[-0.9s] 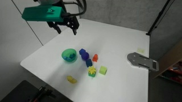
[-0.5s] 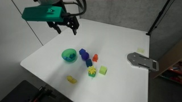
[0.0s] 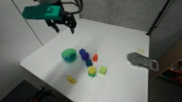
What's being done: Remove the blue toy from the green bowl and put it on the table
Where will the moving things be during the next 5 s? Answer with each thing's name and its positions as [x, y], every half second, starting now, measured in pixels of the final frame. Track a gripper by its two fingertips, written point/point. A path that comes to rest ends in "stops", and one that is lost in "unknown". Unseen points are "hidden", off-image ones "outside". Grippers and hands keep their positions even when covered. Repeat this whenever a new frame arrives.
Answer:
gripper: [73, 34]/[59, 33] [69, 37]/[57, 36] [67, 46]/[56, 44] [67, 51]/[58, 49] [69, 55]/[61, 53] [70, 56]/[62, 53] [70, 57]/[64, 54] [69, 59]/[63, 56] [69, 61]/[63, 57] [69, 60]/[65, 57] [68, 59]/[66, 57]

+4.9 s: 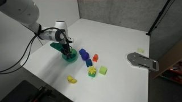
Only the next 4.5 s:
light blue toy: [68, 56] [69, 52] [71, 48] [76, 43] [86, 47] [89, 56] [83, 70] [79, 77] stops
gripper: [68, 59]/[66, 57] [69, 57]/[66, 55] [72, 50]/[69, 49] [77, 43]/[74, 42] [87, 47]/[84, 45] [91, 57]/[88, 55] [92, 55]/[85, 50] [88, 45]/[79, 41] [83, 33]/[73, 31] [76, 28]/[65, 25]

